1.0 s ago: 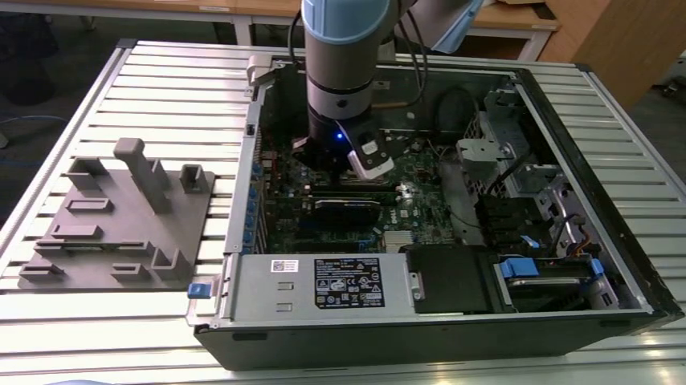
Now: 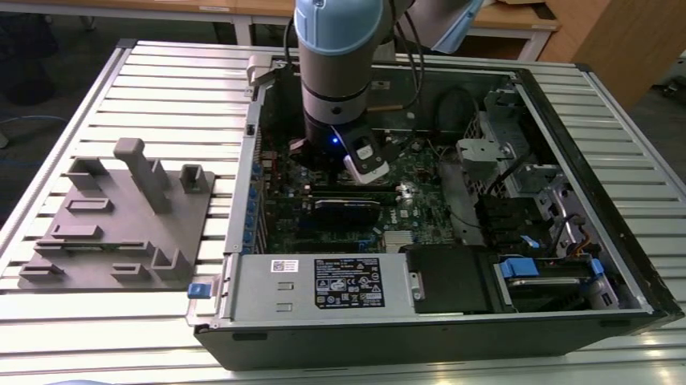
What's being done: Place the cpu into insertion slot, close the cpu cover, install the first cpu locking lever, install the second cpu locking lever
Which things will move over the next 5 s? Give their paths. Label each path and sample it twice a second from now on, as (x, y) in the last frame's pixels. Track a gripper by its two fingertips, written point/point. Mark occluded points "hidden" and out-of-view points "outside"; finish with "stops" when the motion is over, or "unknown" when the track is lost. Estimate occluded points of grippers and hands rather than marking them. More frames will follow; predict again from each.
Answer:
gripper: (332, 181)/(332, 181) (331, 181)/(331, 181) (329, 182)/(329, 182) (329, 182)/(328, 182) (329, 181)/(328, 181) (329, 179)/(329, 179) (332, 179)/(332, 179) (339, 179)/(339, 179) (342, 177)/(342, 177) (342, 173)/(342, 173) (344, 171)/(344, 171)

